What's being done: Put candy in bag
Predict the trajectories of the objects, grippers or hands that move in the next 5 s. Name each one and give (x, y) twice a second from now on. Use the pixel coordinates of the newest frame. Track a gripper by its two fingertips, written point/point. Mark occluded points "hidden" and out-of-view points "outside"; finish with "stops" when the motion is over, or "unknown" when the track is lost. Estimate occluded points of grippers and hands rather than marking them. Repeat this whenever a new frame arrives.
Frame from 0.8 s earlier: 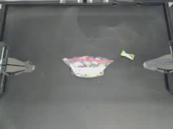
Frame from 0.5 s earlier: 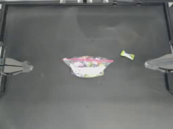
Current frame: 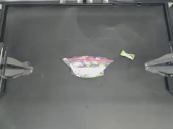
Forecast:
robot's left gripper: (30, 65)/(28, 78) (31, 59)/(27, 85) (32, 58)/(28, 83) (33, 59)/(30, 82) (30, 58)/(27, 82) (31, 59)/(28, 82) (31, 60)/(28, 83) (28, 60)/(25, 82) stops
robot's right gripper: (145, 74)/(143, 61) (146, 81)/(142, 55) (142, 72)/(140, 46) (131, 63)/(132, 39) (115, 57)/(117, 33) (103, 55)/(105, 32) (90, 57)/(91, 34) (81, 59)/(81, 37) (74, 61)/(74, 39) (70, 63)/(69, 42) (68, 66)/(67, 46)

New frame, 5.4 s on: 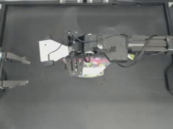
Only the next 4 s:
robot's right gripper: (66, 68)/(64, 49) (64, 69)/(62, 50) (64, 70)/(62, 51) (64, 70)/(62, 52) (64, 70)/(62, 52) (64, 69)/(62, 54) (64, 66)/(62, 55) (64, 60)/(63, 58) (65, 60)/(65, 59)

